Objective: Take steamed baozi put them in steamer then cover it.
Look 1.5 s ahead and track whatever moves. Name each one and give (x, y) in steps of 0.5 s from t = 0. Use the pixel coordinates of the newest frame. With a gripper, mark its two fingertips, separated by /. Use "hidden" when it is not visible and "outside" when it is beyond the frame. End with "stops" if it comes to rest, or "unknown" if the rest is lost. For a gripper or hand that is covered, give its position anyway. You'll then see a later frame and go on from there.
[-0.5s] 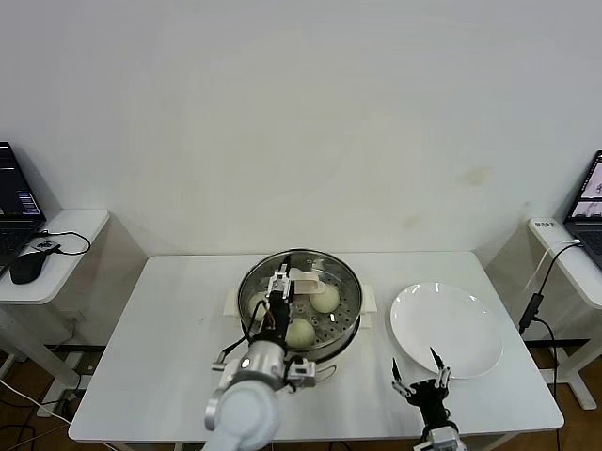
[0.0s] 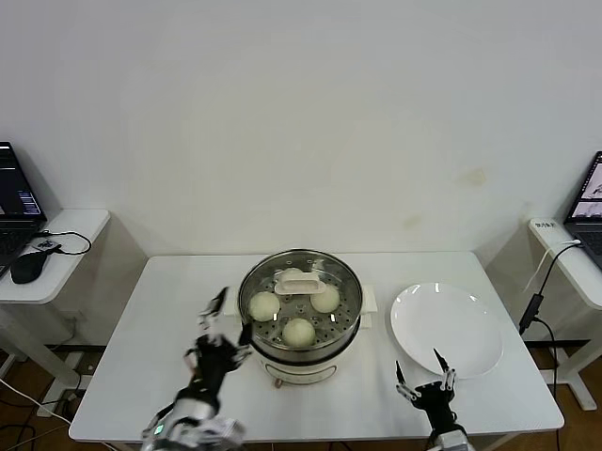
robot's left gripper: (237, 284)/(260, 313) (153, 333)/(200, 343) (133, 375)/(179, 372) (131, 383)/(177, 379)
robot's right gripper: (435, 351)/(399, 360) (445, 363)/(407, 374) (433, 372)/(395, 385) (417, 370)/(379, 384)

